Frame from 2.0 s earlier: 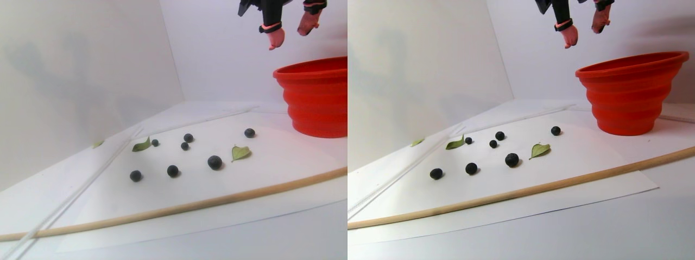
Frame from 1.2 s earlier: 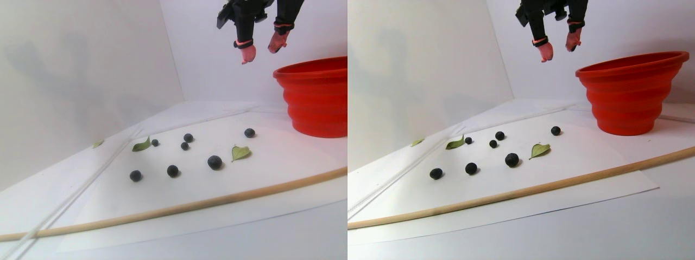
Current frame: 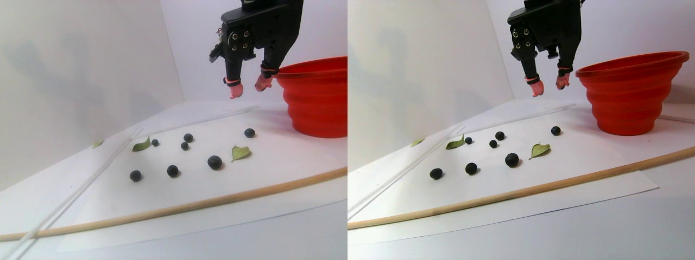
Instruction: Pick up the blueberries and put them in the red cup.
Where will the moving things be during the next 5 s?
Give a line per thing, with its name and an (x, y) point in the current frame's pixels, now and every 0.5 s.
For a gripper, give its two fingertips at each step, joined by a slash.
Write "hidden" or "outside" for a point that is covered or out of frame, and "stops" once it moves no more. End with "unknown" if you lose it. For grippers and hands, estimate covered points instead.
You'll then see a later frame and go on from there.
black gripper with pink fingertips: (233, 99)/(260, 90) (236, 109)/(262, 102) (238, 119)/(264, 114) (238, 127)/(265, 120) (238, 132)/(265, 125) (236, 131)/(262, 125) (235, 133)/(261, 128) (236, 136)/(261, 132) stops

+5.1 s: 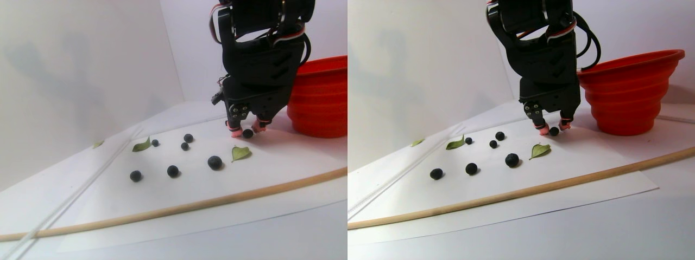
blueberry: (248, 133) (248, 133) (248, 133) (249, 133) (250, 132) (248, 122) (246, 110) (245, 99) (249, 89) (255, 78) (265, 69)
black gripper with pink fingertips: (237, 136)/(256, 131) (237, 136)/(257, 132) (237, 137)/(258, 133) (238, 138)/(258, 133) (241, 137)/(259, 131) (238, 126)/(257, 121) (236, 114)/(254, 109) (235, 104)/(252, 98) (239, 94)/(257, 86) (244, 83)/(263, 75) (252, 75)/(273, 65)

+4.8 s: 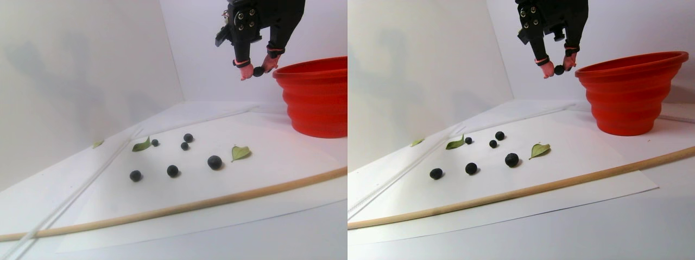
blueberry: (258, 71) (274, 65) (290, 59) (305, 55) hidden hidden hidden hidden hidden hidden hidden
black gripper with pink fingertips: (247, 77)/(266, 68) (261, 71)/(282, 61) (276, 65)/(299, 54) (291, 62)/(315, 50) (282, 63)/(310, 51) (260, 59)/(288, 47) (238, 60)/(264, 49) (221, 67)/(247, 58) (207, 74)/(231, 66) (193, 82)/(216, 75) (182, 91)/(205, 84)

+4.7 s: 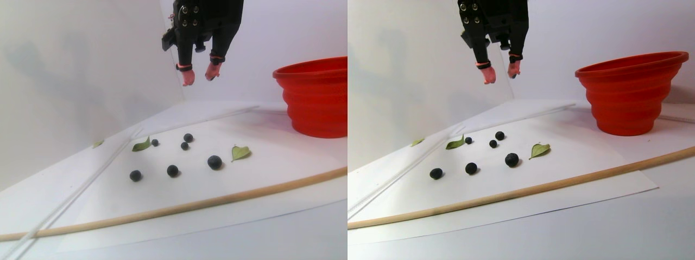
black gripper with pink fingertips: (187, 84)/(210, 78) (180, 95)/(202, 89) (174, 105)/(195, 99) (175, 115)/(195, 109) (175, 124)/(195, 118) (177, 133)/(196, 126) (179, 137)/(197, 129) (179, 139)/(197, 133) (180, 143)/(197, 135) stops

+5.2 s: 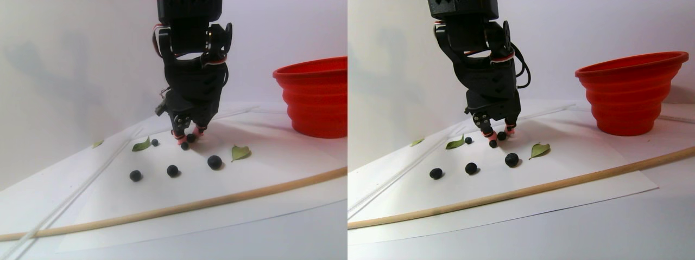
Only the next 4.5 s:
blueberry: (191, 138) (191, 132) (200, 122) (209, 112) (218, 102) (228, 92) (238, 82) (248, 73) (261, 63) (278, 57)
black gripper with pink fingertips: (184, 143)/(197, 135) (184, 138)/(198, 130) (192, 128)/(207, 120) (200, 118)/(216, 109) (208, 108)/(225, 99) (217, 99)/(235, 89) (226, 90)/(245, 79) (235, 80)/(255, 69) (247, 72)/(268, 59) (264, 68)/(286, 54)

